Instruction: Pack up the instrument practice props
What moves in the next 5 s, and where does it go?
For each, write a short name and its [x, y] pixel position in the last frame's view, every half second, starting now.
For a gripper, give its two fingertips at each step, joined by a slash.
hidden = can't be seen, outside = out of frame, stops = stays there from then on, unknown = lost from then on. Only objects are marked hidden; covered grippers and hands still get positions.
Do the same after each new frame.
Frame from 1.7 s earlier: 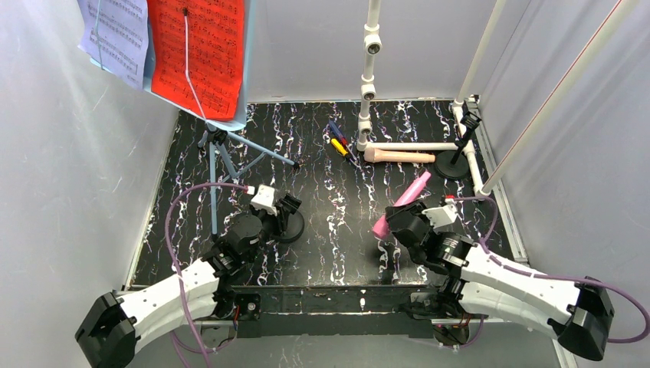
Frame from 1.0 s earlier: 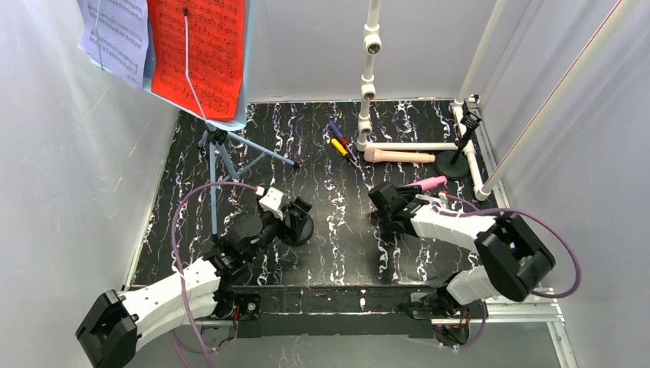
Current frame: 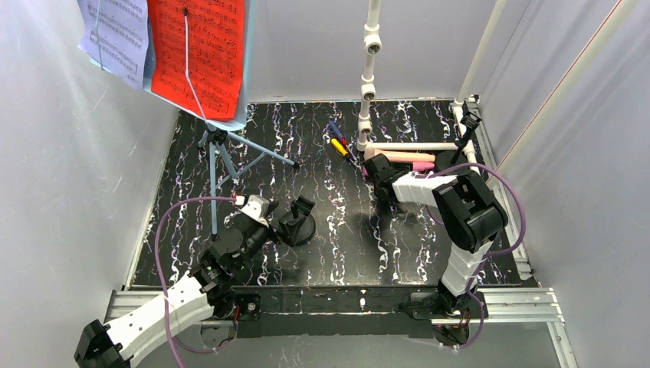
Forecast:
black round-base microphone stand: [298, 225] [298, 225] [298, 225] [298, 225] [298, 225] [303, 222] [337, 208] [389, 195] [434, 189] [454, 192] [458, 194]
left gripper: [291, 215]/[287, 234] [292, 215]/[287, 240] [293, 213]/[284, 241] [286, 207]/[273, 235] [275, 211]/[264, 240] [266, 212]/[254, 242] stops
right gripper: [382, 163]/[384, 178] [390, 164]/[411, 163] [382, 178]/[411, 173] [347, 198]/[359, 220] [314, 195]/[304, 225] [307, 194]/[300, 209] [338, 184]/[335, 197] [385, 173]/[389, 183] [433, 162]/[443, 169] [454, 161]/[465, 168] [457, 161]/[470, 169]

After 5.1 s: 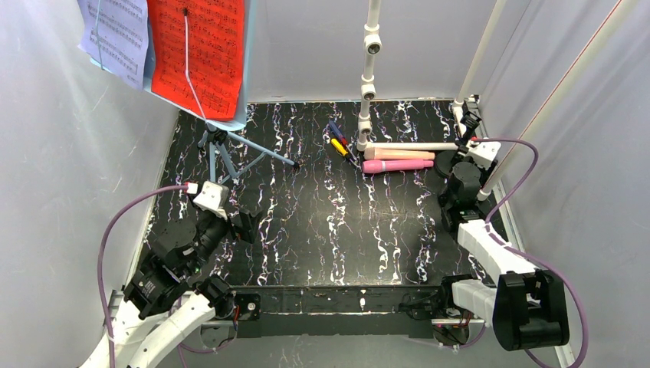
light blue tripod music stand: [195, 100] [195, 100] [195, 100] [195, 100] [196, 99] [207, 96] [235, 100] [254, 101] stops
red sheet of music: [198, 54] [198, 54] [198, 54] [198, 54] [201, 54] [222, 52] [260, 55] [284, 58] stops
pale lavender sheet of music: [116, 37] [116, 37] [116, 37] [116, 37] [116, 37] [126, 40] [159, 43] [177, 47] stops
left gripper: [264, 212]/[252, 243] [261, 209]/[252, 239] [251, 194]/[249, 223] [227, 162]/[237, 190] [218, 148]/[228, 175] [229, 163]/[232, 180] [255, 168]/[254, 185] [272, 172]/[271, 190] [272, 164]/[267, 190] [271, 158]/[251, 192] [280, 137]/[252, 173]
right gripper: [457, 161]/[471, 169] [448, 155]/[450, 172] [437, 154]/[434, 179] [425, 165]/[426, 194] [422, 166]/[424, 196] [421, 166]/[423, 197] [418, 167]/[422, 199] [408, 172]/[418, 203] [407, 165]/[421, 195] [400, 132]/[421, 165] [378, 110]/[407, 143]

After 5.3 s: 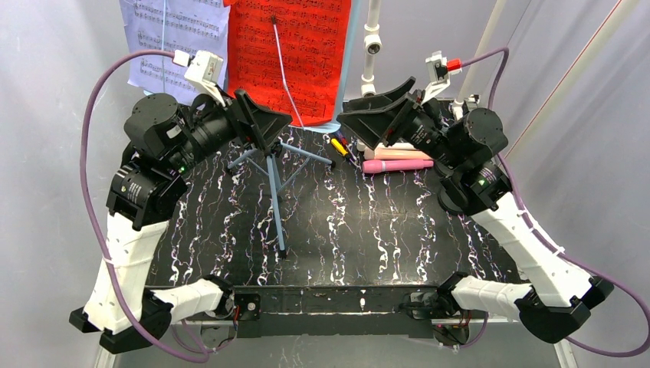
left gripper: [291, 117]/[268, 151] [299, 103]/[274, 134] [301, 94]/[275, 124] [297, 91]/[272, 121] [296, 91]/[270, 121] [295, 93]/[270, 122] [295, 95]/[269, 124] [298, 86]/[272, 118] [300, 76]/[275, 111] stops
right gripper: [337, 117]/[372, 147] [328, 111]/[360, 143] [328, 106]/[357, 138] [334, 103]/[362, 134] [332, 105]/[361, 136] [331, 105]/[359, 137] [332, 104]/[359, 136] [331, 100]/[352, 125] [330, 96]/[344, 113] [327, 95]/[332, 101] [334, 90]/[338, 96]

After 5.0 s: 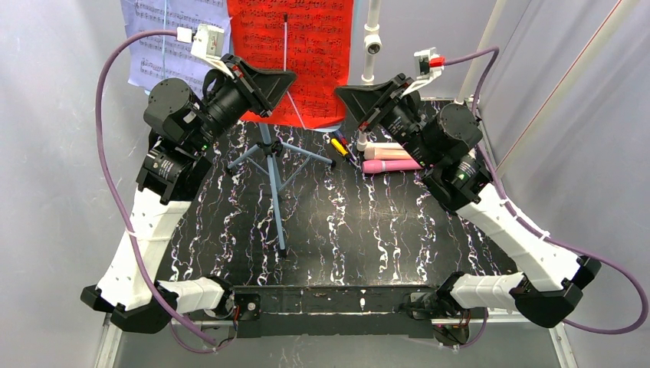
red sheet of music: [290, 62] [344, 66] [377, 104] [388, 167] [391, 200] [388, 210] [384, 221] [391, 227] [398, 223] [403, 221] [404, 220]
left gripper: [297, 75]/[270, 113] [294, 75]/[269, 113] [293, 78]/[270, 116] [284, 95]/[260, 137] [266, 121]/[250, 161] [249, 140]/[252, 172] [233, 160]/[254, 182] [222, 169]/[252, 186] stops
right gripper: [334, 89]/[338, 96] [379, 105]/[383, 111] [410, 144]/[413, 149] [411, 189]/[414, 194] [406, 208]/[409, 213] [405, 210]/[408, 215] [405, 212]/[408, 217] [412, 214]/[415, 219] [421, 211]/[424, 216] [427, 208]/[429, 213] [427, 205]/[428, 215]

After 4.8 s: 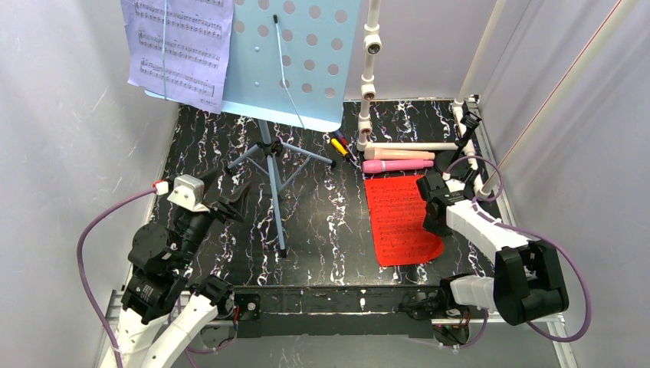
light blue tripod music stand: [255, 104] [255, 104] [255, 104] [255, 104] [255, 104] [257, 104] [275, 103] [286, 101] stops
pale lavender sheet of music: [177, 51] [177, 51] [177, 51] [177, 51] [177, 51] [179, 51] [199, 55] [212, 56] stops
left gripper: [221, 166]/[251, 184] [221, 166]/[251, 184] [238, 170]/[259, 193] [263, 186]/[272, 216] [274, 198]/[288, 224] [286, 197]/[305, 219] [316, 195]/[333, 219] [310, 192]/[317, 219] [286, 189]/[272, 220] [238, 164]/[224, 205] [210, 121]/[224, 145]
right gripper: [427, 208]/[429, 213] [428, 199]/[426, 220] [419, 182]/[414, 209] [387, 193]/[398, 213] [371, 202]/[385, 222] [365, 207]/[379, 228] [368, 208]/[380, 228] [356, 202]/[373, 223] [335, 192]/[360, 214] [281, 197]/[314, 218] [260, 150]/[288, 179]

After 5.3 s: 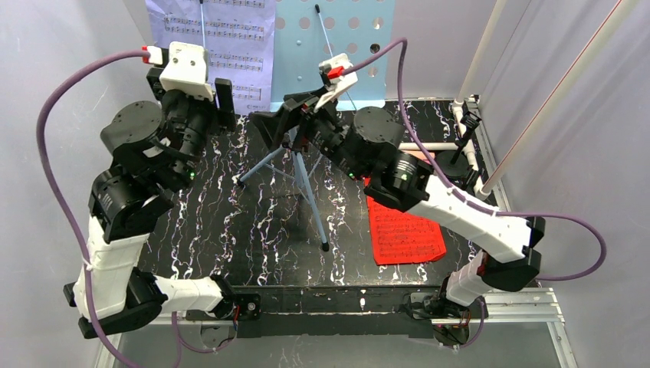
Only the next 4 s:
pale lavender sheet of music: [214, 55] [214, 55] [214, 55] [215, 55] [217, 55] [218, 55] [228, 56] [254, 58] [285, 65]
left gripper: [193, 91]/[229, 102] [199, 84]/[226, 90] [200, 79]/[221, 83] [203, 69]/[222, 73] [207, 63]/[222, 67] [209, 65]/[220, 69] stops
right gripper: [249, 115]/[271, 149] [250, 100]/[271, 132] [248, 91]/[270, 121] [242, 89]/[266, 117] [240, 88]/[262, 116] [243, 86]/[256, 103] [255, 86]/[259, 92] [280, 90]/[284, 95] [311, 105]/[315, 110]

